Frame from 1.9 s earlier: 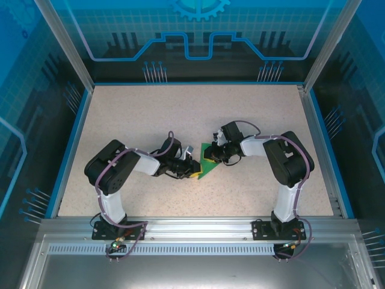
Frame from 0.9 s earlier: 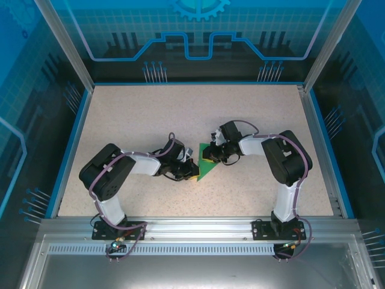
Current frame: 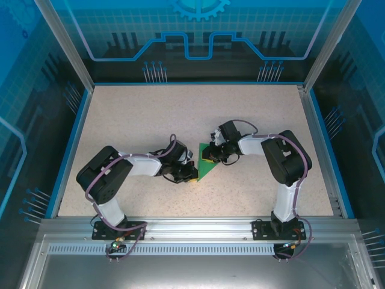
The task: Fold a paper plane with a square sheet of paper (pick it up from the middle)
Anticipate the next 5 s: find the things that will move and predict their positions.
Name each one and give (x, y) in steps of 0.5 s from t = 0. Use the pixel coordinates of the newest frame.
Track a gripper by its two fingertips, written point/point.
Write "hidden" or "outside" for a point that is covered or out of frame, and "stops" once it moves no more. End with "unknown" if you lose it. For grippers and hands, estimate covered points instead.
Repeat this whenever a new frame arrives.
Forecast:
robot's left gripper: (198, 179)/(198, 179) (189, 182)/(192, 181) (200, 170)/(202, 168) (201, 175)/(203, 173) (196, 178)/(198, 177) (199, 173)/(201, 172) (199, 179)/(202, 178) (192, 184)/(194, 183) (201, 167)/(203, 166) (202, 170)/(203, 169) (201, 170)/(202, 169)

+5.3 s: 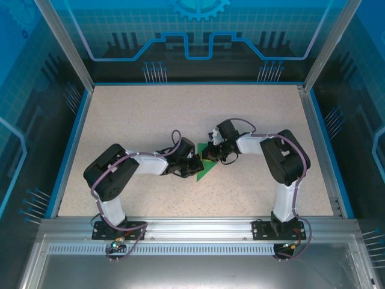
robot's right gripper: (202, 159)/(202, 159) (205, 156)/(205, 156) (210, 148)/(210, 148) (212, 145)/(212, 145) (213, 143)/(213, 143) (217, 137)/(217, 137) (203, 155)/(203, 155) (201, 160)/(202, 160) (203, 156)/(204, 156) (201, 151)/(202, 151) (199, 148)/(200, 148)

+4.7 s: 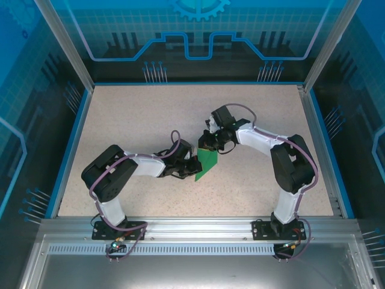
robot's left gripper: (201, 171)/(201, 171) (201, 171)/(201, 171) (201, 171)/(201, 171) (201, 171)/(201, 171) (200, 171)/(201, 170) (198, 171)/(201, 169) (200, 175)/(203, 173) (194, 181)/(197, 180) (202, 168)/(204, 167) (201, 171)/(201, 171) (200, 171)/(201, 171)
robot's right gripper: (199, 147)/(200, 148) (201, 154)/(202, 154) (202, 157)/(203, 157) (201, 155)/(202, 156) (204, 159)/(204, 159) (204, 159)/(204, 159) (204, 159)/(204, 159) (204, 159)/(204, 159) (204, 159)/(204, 159) (204, 157)/(205, 157) (211, 146)/(211, 146)

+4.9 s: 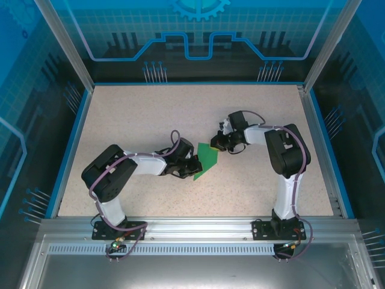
robot's left gripper: (200, 171)/(201, 171) (200, 171)/(201, 171) (202, 174)/(204, 173) (194, 166)/(198, 164) stops
robot's right gripper: (210, 147)/(211, 147) (216, 139)/(216, 140) (219, 137)/(222, 138) (217, 159)/(221, 161) (214, 159)/(219, 161) (214, 161)/(219, 163) (213, 161)/(217, 163) (210, 159)/(215, 162) (207, 157)/(212, 161) (201, 155)/(206, 158) (201, 155)/(203, 156)

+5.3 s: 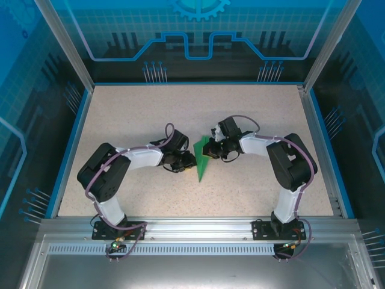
green folded paper: (202, 157) (203, 160) (203, 163) (204, 166) (204, 166) (202, 165) stops
robot's left gripper: (190, 167)/(194, 165) (176, 163)/(181, 161) (154, 164)/(160, 159) (150, 166)/(158, 161) (167, 165)/(175, 161) (173, 167)/(181, 163) (174, 167)/(182, 163) (175, 167)/(182, 163) (178, 168)/(185, 164) (180, 168)/(187, 164) (183, 168)/(192, 164)
robot's right gripper: (203, 154)/(203, 154) (216, 146)/(217, 146) (213, 161)/(215, 160) (197, 161)/(209, 159) (204, 156)/(212, 157) (204, 154)/(205, 155) (203, 155)/(206, 157) (209, 160)/(211, 160) (207, 170)/(208, 170) stops

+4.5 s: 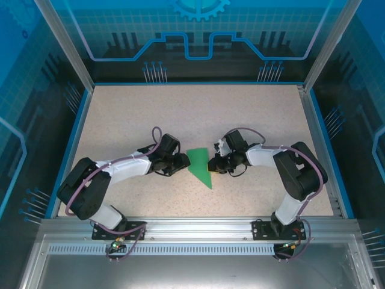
robot's left gripper: (180, 168)/(187, 164) (183, 168)/(192, 164) (192, 166)/(197, 163) (196, 163)/(197, 162) (197, 162)/(197, 161) (198, 162)/(198, 161) (198, 162)/(198, 162) (198, 162)/(198, 162) (196, 164)/(199, 161) (186, 158)/(195, 153) (183, 160)/(190, 156)
robot's right gripper: (207, 170)/(209, 171) (209, 170)/(210, 171) (209, 170)/(210, 171) (209, 170)/(210, 170) (206, 171)/(212, 169) (203, 179)/(210, 174) (204, 177)/(208, 173) (205, 176)/(208, 174) stops

